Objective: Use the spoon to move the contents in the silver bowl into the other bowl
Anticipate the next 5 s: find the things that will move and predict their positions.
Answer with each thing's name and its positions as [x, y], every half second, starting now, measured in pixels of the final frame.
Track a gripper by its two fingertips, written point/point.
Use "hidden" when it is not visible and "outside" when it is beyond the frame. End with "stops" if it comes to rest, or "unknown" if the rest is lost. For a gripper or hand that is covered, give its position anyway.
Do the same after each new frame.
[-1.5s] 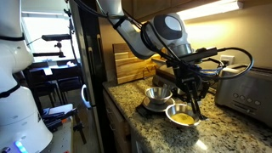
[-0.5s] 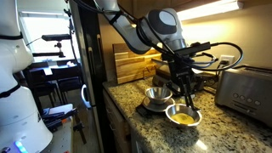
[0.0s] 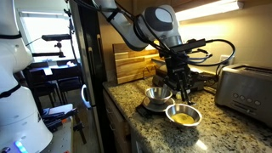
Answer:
metal spoon: [187, 105] [182, 102] [176, 98] [172, 96] [169, 96] [167, 96] [165, 95] [162, 95] [162, 94] [163, 93] [165, 92]
gripper: [187, 100]/[185, 101] [183, 97]/[181, 97] [178, 95]/[176, 95] [174, 94]/[173, 94] [172, 93]/[171, 93] [169, 93]/[167, 93] [165, 95]/[164, 95] [163, 94]/[161, 94] [163, 93]/[161, 94] [164, 92]/[163, 93] [167, 91]/[165, 91]

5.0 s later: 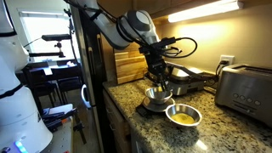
metal spoon: [165, 92] [166, 93] [167, 94] [168, 94] [169, 95] [170, 96] [170, 95] [168, 96] [165, 97] [162, 98] [159, 98]
gripper: [167, 91]/[165, 91] [167, 92]/[165, 93] [168, 92]/[166, 93] [168, 92]/[167, 92] [170, 93]/[169, 93] [171, 93]/[170, 93] [172, 93]/[171, 93] [170, 94]/[169, 95] [168, 96]/[166, 97] [165, 97]/[163, 98] [161, 97]/[160, 98]

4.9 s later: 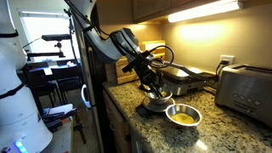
metal spoon: [159, 98] [158, 97] [157, 95] [156, 94] [156, 93] [156, 91] [155, 90] [153, 91] [153, 91] [154, 90] [156, 90]
gripper: [162, 97]/[160, 98] [160, 96]/[159, 97] [159, 95]/[158, 96] [159, 94]/[158, 95] [159, 92]/[158, 93] [158, 90]/[158, 91] [157, 90]/[156, 91] [155, 90]/[154, 91] [154, 90]/[154, 91] [155, 91]/[155, 92] [158, 89]/[157, 90]

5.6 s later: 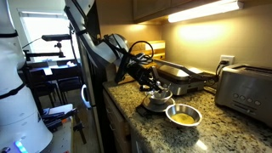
metal spoon: [160, 92] [174, 101] [183, 111] [191, 122] [197, 129] [203, 134] [208, 138] [210, 142] [213, 146] stops
gripper: [163, 91]/[162, 92] [176, 99]/[175, 100] [191, 111]/[190, 111] [194, 121]/[192, 121] [202, 136]/[200, 136] [205, 139]/[203, 139] [204, 143]/[202, 142] [206, 147]/[204, 146] [209, 149]/[202, 145] outside/[200, 143] [221, 147]/[194, 134]

